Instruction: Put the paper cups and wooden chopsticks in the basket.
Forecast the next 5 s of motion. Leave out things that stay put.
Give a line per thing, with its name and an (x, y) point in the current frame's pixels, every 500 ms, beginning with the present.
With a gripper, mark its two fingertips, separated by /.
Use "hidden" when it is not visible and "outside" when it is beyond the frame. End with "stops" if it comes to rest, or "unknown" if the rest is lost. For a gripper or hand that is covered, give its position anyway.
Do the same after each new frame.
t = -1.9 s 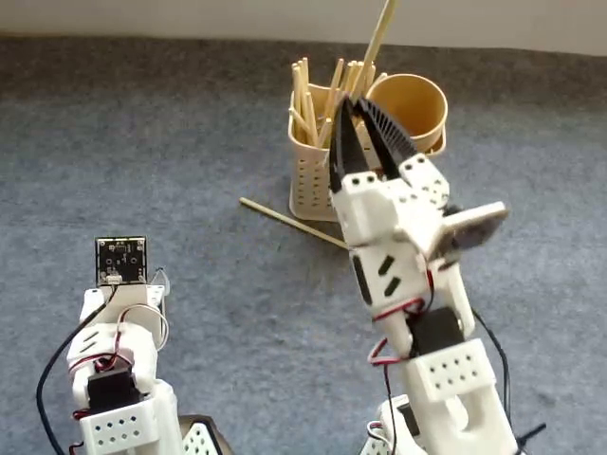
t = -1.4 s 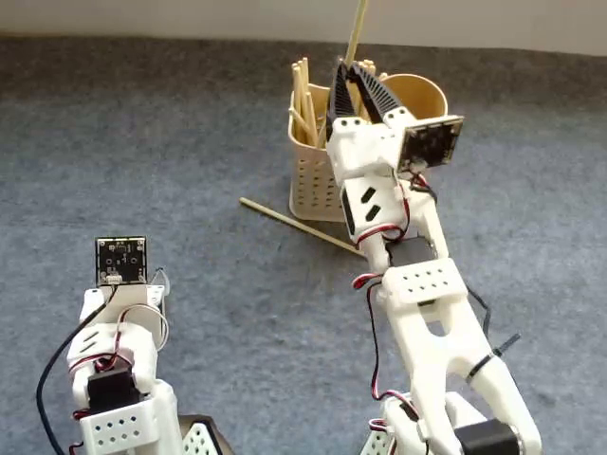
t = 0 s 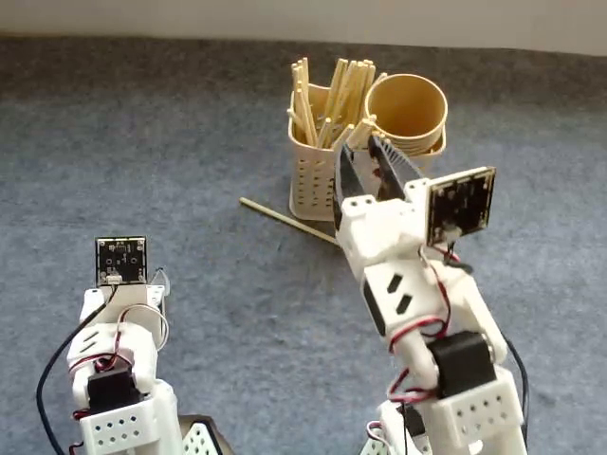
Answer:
wooden chopstick: (314, 232) (314, 232) (314, 232) (315, 232) (315, 231) (316, 231) (311, 243) (299, 272) (291, 289) stops
right gripper: (342, 144)/(373, 136) (329, 211)/(357, 201) (317, 279)/(342, 265) (316, 275)/(338, 258) (319, 253)/(337, 234) (322, 243)/(334, 228) (320, 253)/(328, 244) (310, 283)/(317, 275) (301, 299)/(308, 291) (295, 296)/(302, 287) (288, 293)/(296, 283)

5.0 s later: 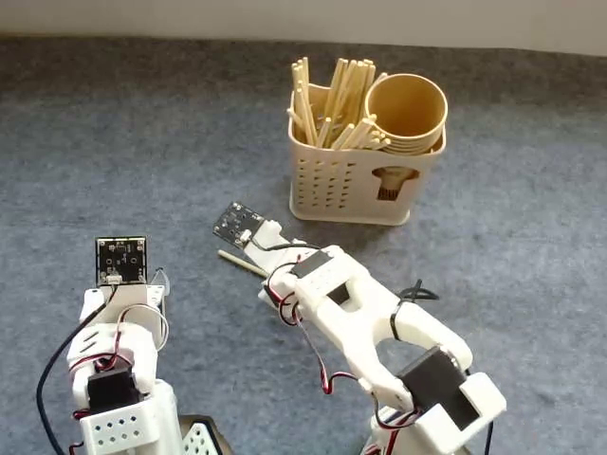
wooden chopstick: (291, 288) (289, 290) (288, 292) (285, 292) (282, 288) (277, 270) (279, 234) (299, 180) (312, 135) (325, 91) (334, 61)
right gripper: (288, 293)/(296, 283) (288, 295)/(295, 287) (288, 297)/(294, 290) (287, 298)/(293, 291) (284, 294)/(291, 288) (278, 278)/(286, 271) (276, 239)/(286, 233) (295, 190)/(309, 187) (307, 143)/(321, 141) (320, 97)/(332, 95) (331, 64)/(343, 63)

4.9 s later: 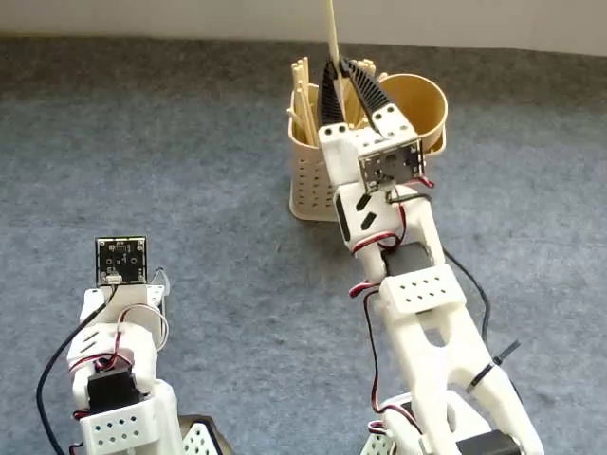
wooden chopstick: (335, 55) (329, 84) (322, 113) (319, 130) stops
left gripper: (121, 309)/(131, 309) (121, 309)/(131, 309) (121, 309)/(131, 309) (121, 309)/(131, 309) (121, 309)/(131, 309) (140, 308)/(150, 309) (148, 310)/(157, 312) (148, 310)/(157, 312) (155, 321)/(164, 323) (157, 330)/(167, 332) (157, 334)/(167, 336)
right gripper: (330, 60)/(341, 59) (336, 81)/(347, 81) (342, 103)/(352, 103) (350, 137)/(359, 137) (359, 191)/(367, 191) (370, 204)/(377, 205) (365, 267)/(374, 266) (392, 289)/(401, 287) (406, 316)/(414, 315) (408, 322)/(416, 322) (408, 322)/(416, 322)

